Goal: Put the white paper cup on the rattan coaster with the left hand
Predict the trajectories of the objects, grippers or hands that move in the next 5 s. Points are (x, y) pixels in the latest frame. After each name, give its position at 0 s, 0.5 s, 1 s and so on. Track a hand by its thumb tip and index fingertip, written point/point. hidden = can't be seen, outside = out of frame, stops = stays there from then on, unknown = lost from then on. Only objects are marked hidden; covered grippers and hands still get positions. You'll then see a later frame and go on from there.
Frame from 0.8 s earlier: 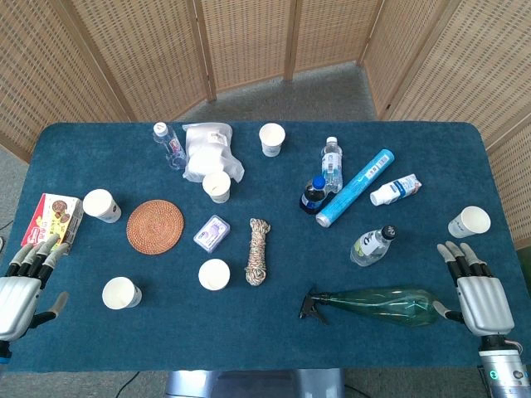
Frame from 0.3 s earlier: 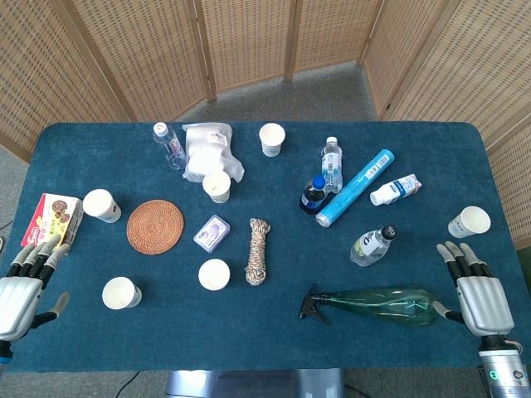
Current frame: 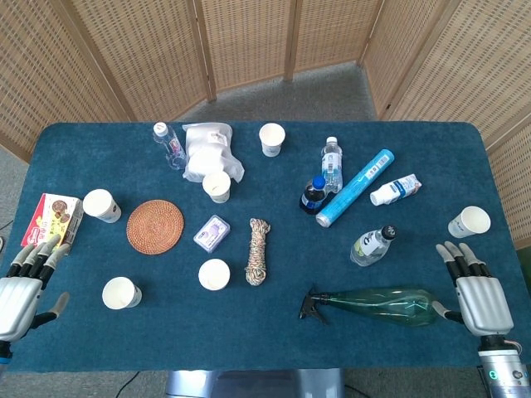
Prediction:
white paper cup: (121, 293) (121, 293) (121, 293) (121, 293) (121, 293) (121, 293) (121, 293) (120, 294) (114, 274) (113, 249) (130, 228)
left hand: (66, 294)/(68, 245) (66, 294)/(68, 245) (68, 295)/(69, 247) (69, 302)/(70, 251) (78, 312)/(81, 256) (95, 317)/(104, 260) (115, 315)/(127, 260) (127, 310)/(132, 272) (123, 288)/(124, 255) (122, 262)/(119, 230) (139, 239)/(134, 209)

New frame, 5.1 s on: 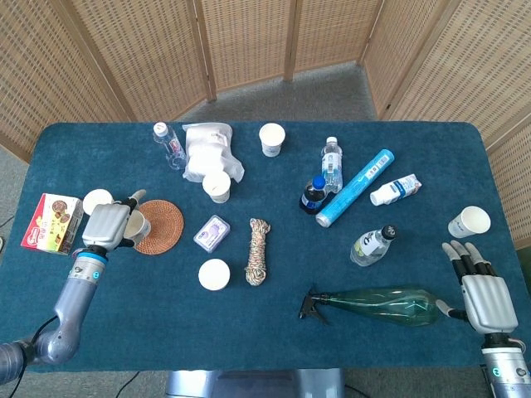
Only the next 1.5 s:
left hand: (141, 236)/(136, 206) (147, 235)/(144, 204) (152, 233)/(154, 187) (130, 249)/(135, 198)

